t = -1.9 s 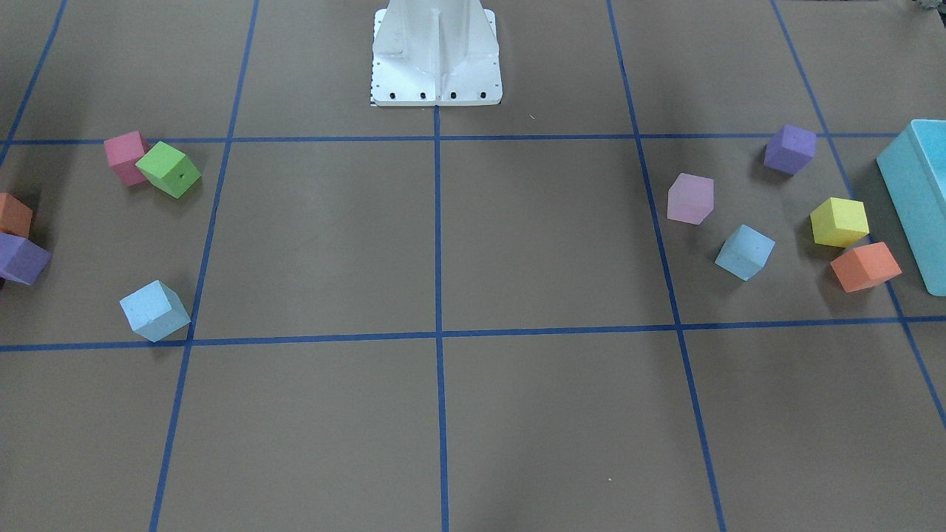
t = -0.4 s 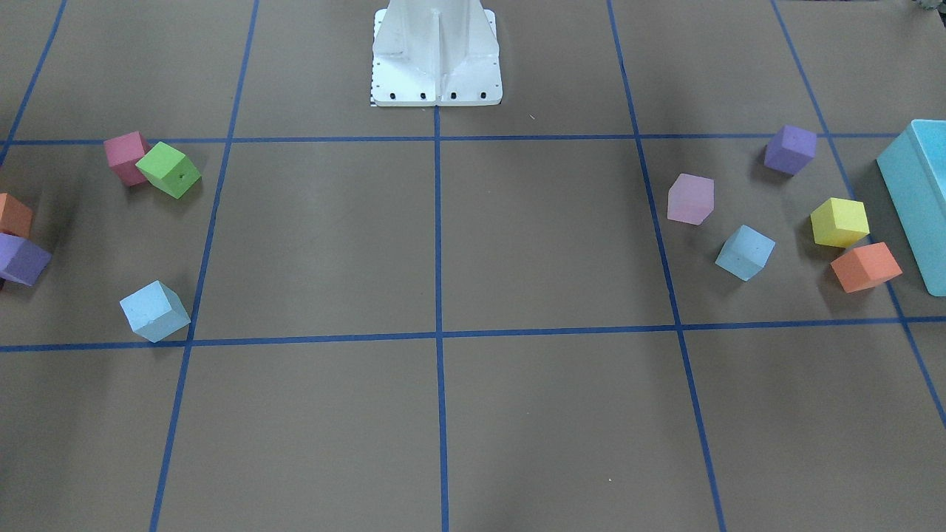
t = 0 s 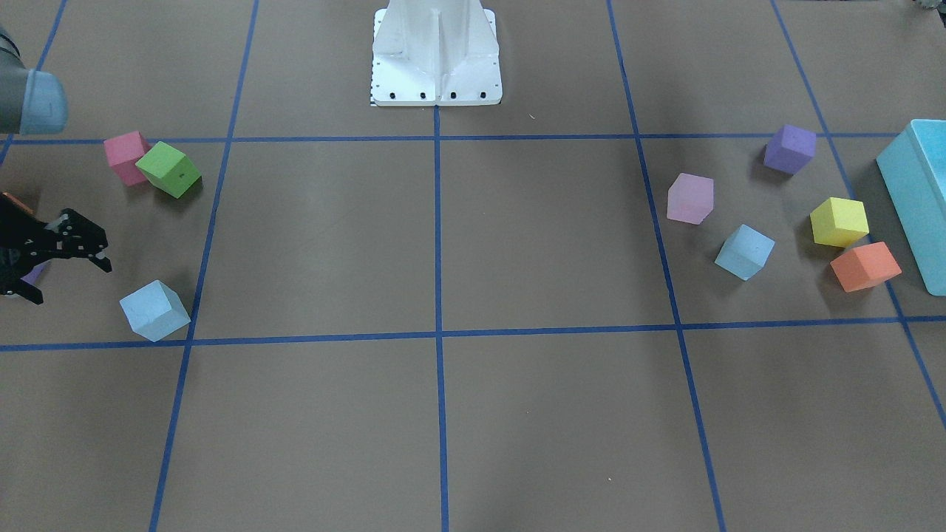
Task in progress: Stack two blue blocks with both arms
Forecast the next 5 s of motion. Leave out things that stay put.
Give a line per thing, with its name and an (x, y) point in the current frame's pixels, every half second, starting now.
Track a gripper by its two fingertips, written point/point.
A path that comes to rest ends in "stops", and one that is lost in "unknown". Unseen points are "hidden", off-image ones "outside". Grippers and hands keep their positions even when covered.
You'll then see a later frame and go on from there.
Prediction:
light blue block: (155, 310) (155, 310) (155, 310) (155, 310) (166, 309) (184, 305) (224, 295) (303, 273) (382, 251) (438, 236) (438, 238)
robot's right gripper: (106, 271)/(41, 302) (157, 284)/(97, 311) (172, 290)/(115, 318) (181, 295)/(127, 322) (188, 304)/(152, 323) (213, 297)/(176, 314) (335, 271)/(300, 275) (427, 237)/(393, 235) (457, 233)/(425, 230) (455, 237)/(422, 237) (468, 242)/(417, 244)

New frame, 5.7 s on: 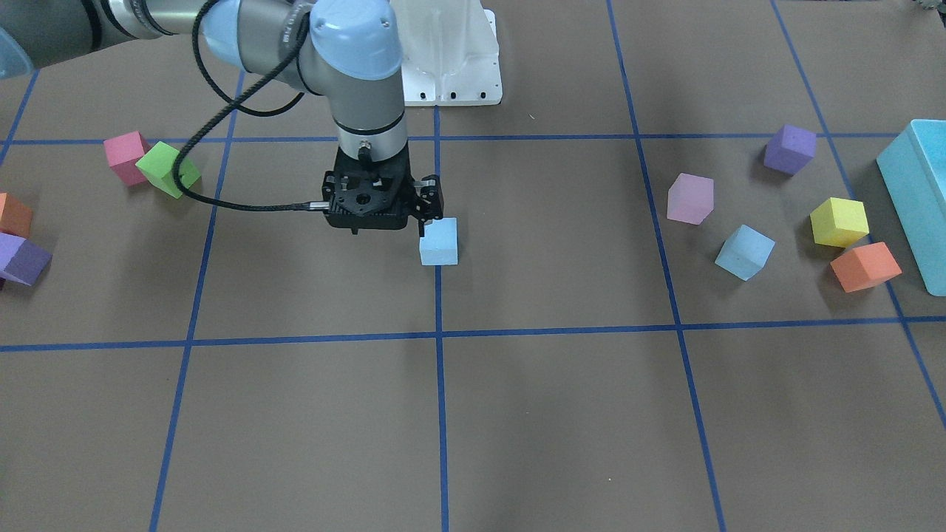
light blue block: (745, 251) (745, 251) (745, 251) (745, 251) (745, 251) (745, 251) (745, 251) (745, 251) (743, 253) (741, 255) (700, 260)
robot's left gripper: outside outside outside outside (886, 248)/(830, 214) (813, 257)/(764, 227) (785, 254)/(738, 229) (772, 260)/(727, 237) (771, 266)/(726, 243) (757, 269)/(723, 252) (729, 272)/(700, 258)
robot's right gripper: (421, 231)/(360, 230) (297, 278)/(224, 283) (85, 301)/outside outside outside outside stops

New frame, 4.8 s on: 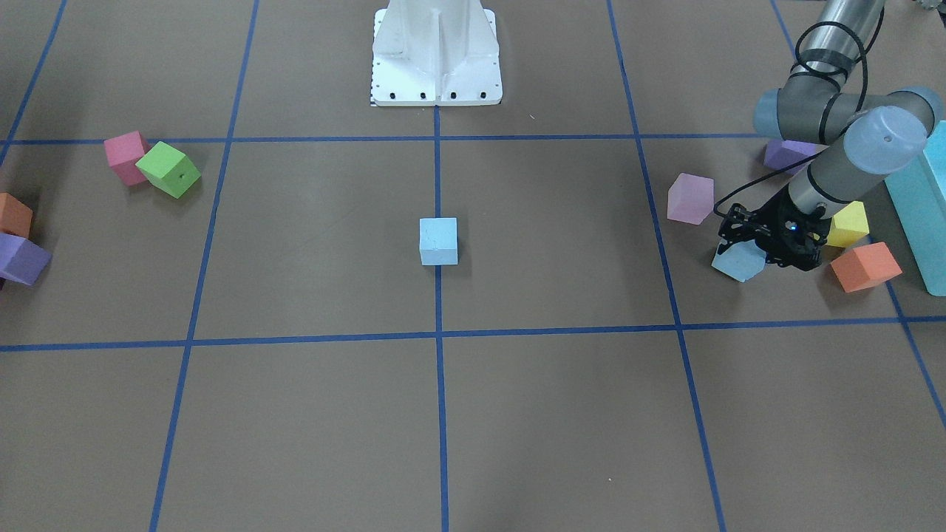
light blue block: (741, 256) (655, 264) (575, 260) (508, 237) (440, 213) (436, 216) (439, 222) stops
robot's left gripper: (747, 268)/(719, 253) (684, 284)/(653, 271) (571, 263)/(537, 256) (481, 217)/(445, 216) (450, 214)/(415, 215) (455, 222)/(421, 223) (454, 232)/(421, 232) (455, 236)/(421, 236) (459, 236)/(419, 236) (457, 226)/(401, 223) (521, 221)/(460, 211)

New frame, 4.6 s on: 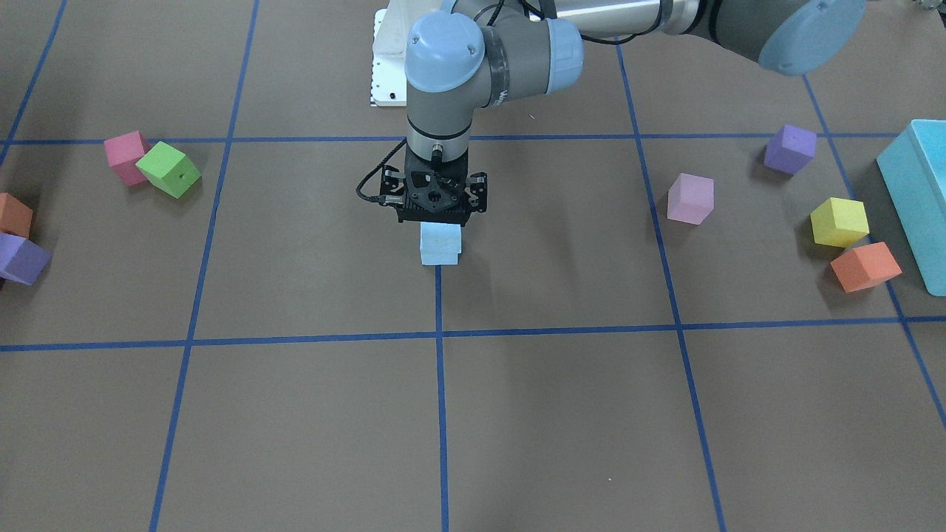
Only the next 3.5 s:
robot's left gripper: (460, 225)/(404, 220) (560, 222)/(499, 209) (728, 236)/(666, 211) (929, 222)/(865, 193) outside outside stops

